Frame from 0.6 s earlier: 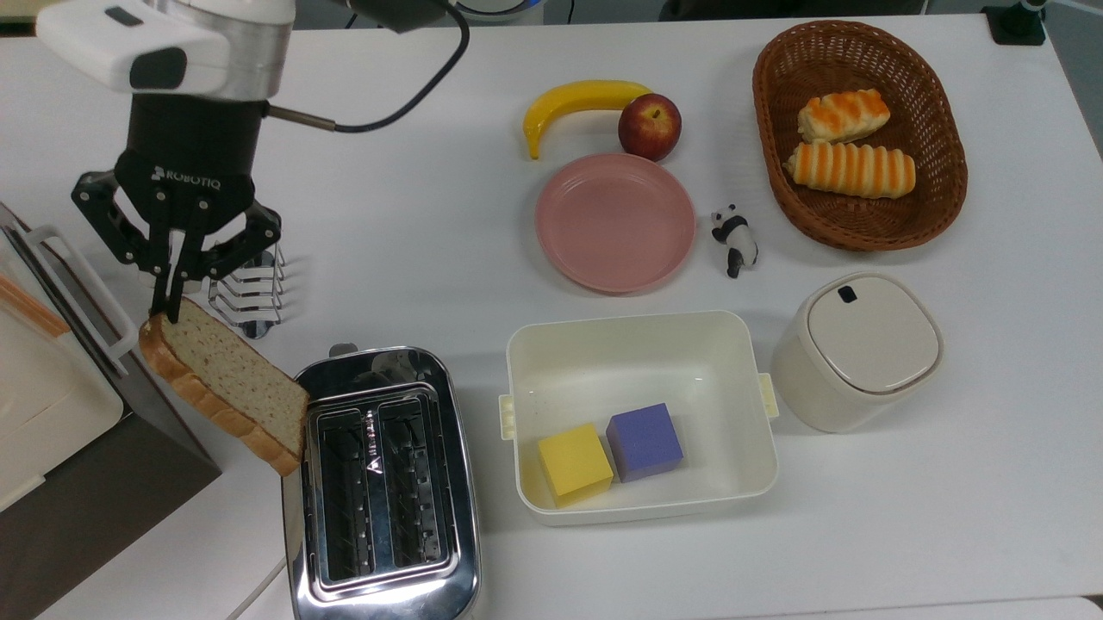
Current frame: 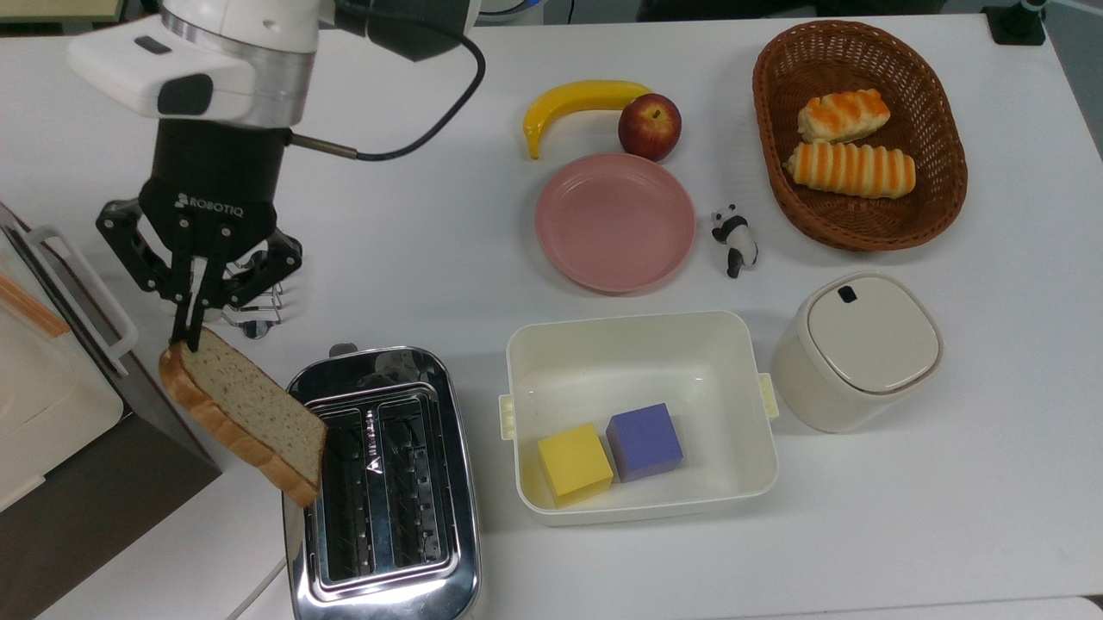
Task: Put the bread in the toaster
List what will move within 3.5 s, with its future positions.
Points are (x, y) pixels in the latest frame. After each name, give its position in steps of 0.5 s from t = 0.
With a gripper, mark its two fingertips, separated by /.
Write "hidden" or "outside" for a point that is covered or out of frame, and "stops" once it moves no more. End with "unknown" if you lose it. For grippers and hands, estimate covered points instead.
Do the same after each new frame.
slice of bread: (243, 415) (269, 422) (295, 432) (319, 450) (329, 480) (331, 498) stops
gripper: (182, 343)/(188, 344) (201, 354)/(206, 355) (241, 365)/(246, 365) (278, 372)/(283, 373) (282, 372)/(323, 377) (243, 349)/(345, 363) (260, 293)/(374, 306) (321, 229)/(425, 234)

